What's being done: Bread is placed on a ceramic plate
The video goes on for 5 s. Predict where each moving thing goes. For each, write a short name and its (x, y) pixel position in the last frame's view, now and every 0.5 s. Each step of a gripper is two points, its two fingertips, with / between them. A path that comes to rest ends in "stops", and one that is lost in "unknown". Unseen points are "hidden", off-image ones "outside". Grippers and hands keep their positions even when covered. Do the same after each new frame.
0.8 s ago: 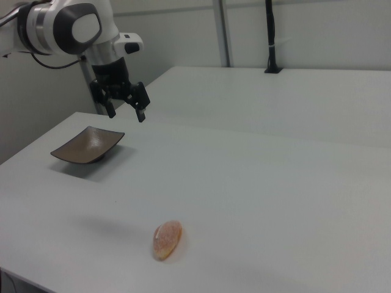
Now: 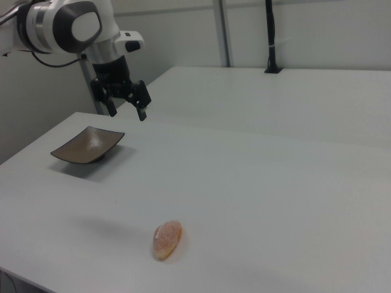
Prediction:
oval bread roll: (167, 240) (167, 240) (167, 240) (167, 240) (167, 240) (167, 240) (167, 238) (167, 231) (161, 214) (142, 171) (123, 129)
gripper: (143, 119)/(116, 116) (139, 122)/(111, 118) (132, 159)/(105, 156) (137, 199)/(110, 195) (162, 215)/(133, 211) (169, 227)/(140, 224) (177, 237)/(149, 236) (178, 243)/(158, 242) (174, 221)/(163, 220) (162, 172)/(151, 170) (132, 134)/(120, 132)

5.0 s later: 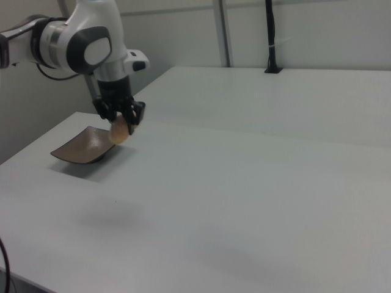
oval bread roll: (123, 128) (109, 130) (95, 133) (85, 137) (87, 144) (88, 147) stops
gripper: (132, 133)/(120, 131) (100, 122)/(89, 120) (92, 131)/(83, 129) (91, 139)/(81, 137) (96, 145)/(80, 142) (100, 137)/(78, 134) (107, 112)/(85, 109) (111, 101)/(88, 96) (117, 117)/(97, 110) (134, 119)/(110, 112) (144, 115)/(119, 108)

